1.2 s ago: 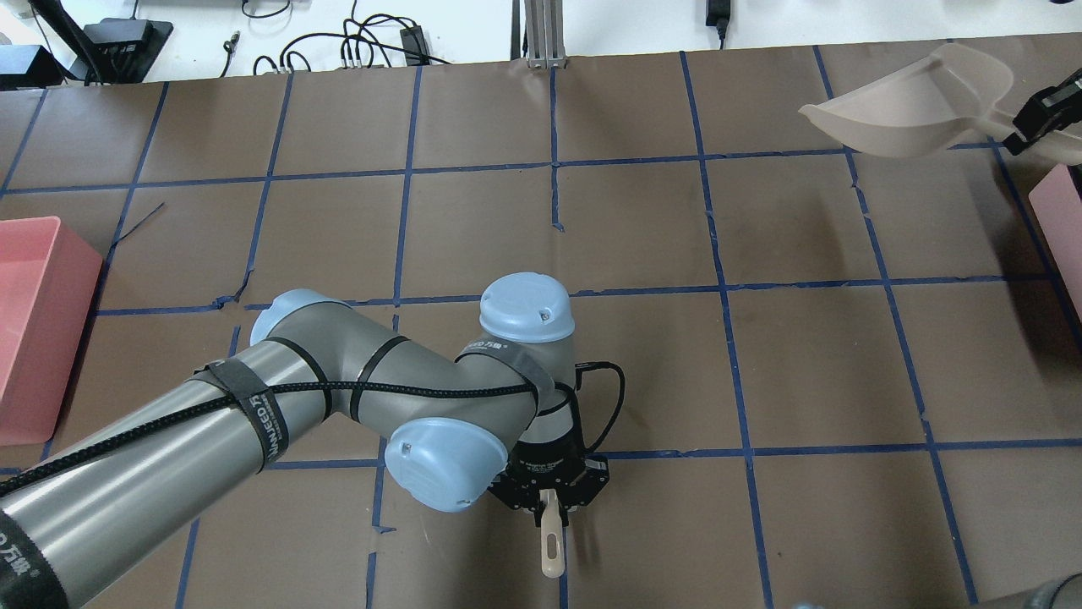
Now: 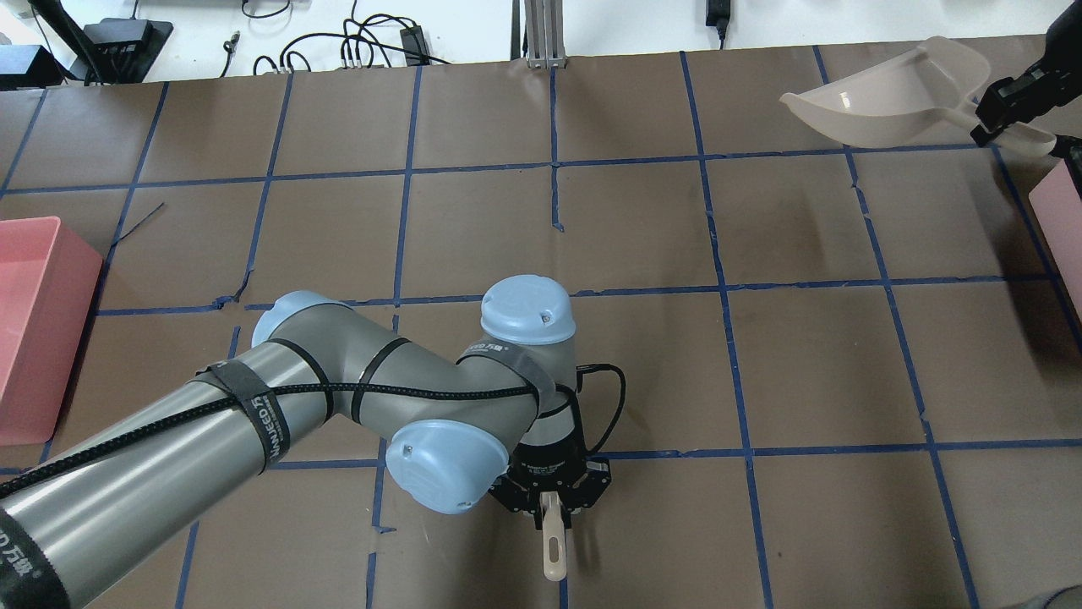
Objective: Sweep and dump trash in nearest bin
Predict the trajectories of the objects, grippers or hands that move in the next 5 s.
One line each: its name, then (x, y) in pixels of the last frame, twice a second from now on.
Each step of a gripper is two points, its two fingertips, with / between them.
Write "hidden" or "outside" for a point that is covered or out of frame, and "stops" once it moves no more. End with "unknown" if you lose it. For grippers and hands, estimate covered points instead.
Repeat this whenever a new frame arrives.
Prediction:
white dustpan: (903, 100) (903, 97) (890, 95) (829, 101) (721, 117) (620, 159) (543, 194) (546, 204) stops
robot's left gripper: (543, 524)/(565, 523) (519, 519)/(589, 515) (535, 494)/(609, 488) (501, 346)/(578, 331) (344, 237)/(422, 216) (260, 209)/(342, 184) (228, 203)/(312, 182) (205, 207)/(290, 190) (204, 216)/(290, 201) (188, 213)/(276, 201) (198, 198)/(284, 188)
robot's right gripper: (973, 143)/(996, 135) (975, 143)/(997, 135) (972, 137)/(995, 129) (885, 142)/(909, 137) (748, 155)/(773, 152) (607, 198)/(631, 195) (544, 246)/(566, 244) (545, 264)/(567, 262) (547, 270)/(569, 268) (540, 266)/(587, 261) (578, 198)/(647, 194)

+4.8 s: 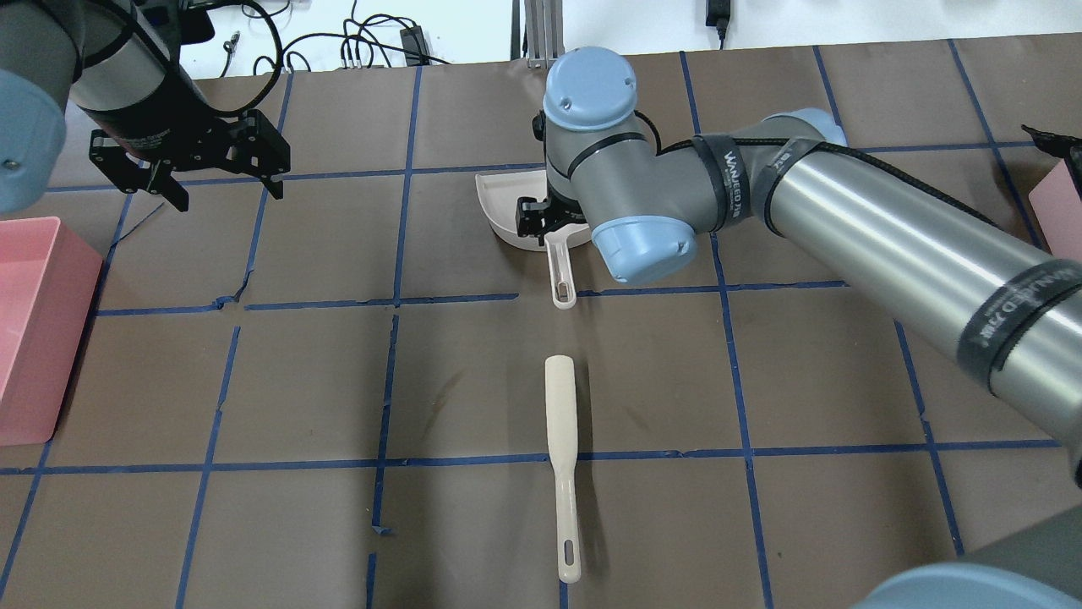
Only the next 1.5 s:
robot's left gripper: (191, 204)/(277, 193) (220, 203)/(305, 195) (253, 211)/(337, 208) (256, 216)/(340, 214)
robot's right gripper: (543, 241)/(605, 235) (649, 167)/(727, 167) (724, 187)/(816, 189) (726, 198)/(819, 200)

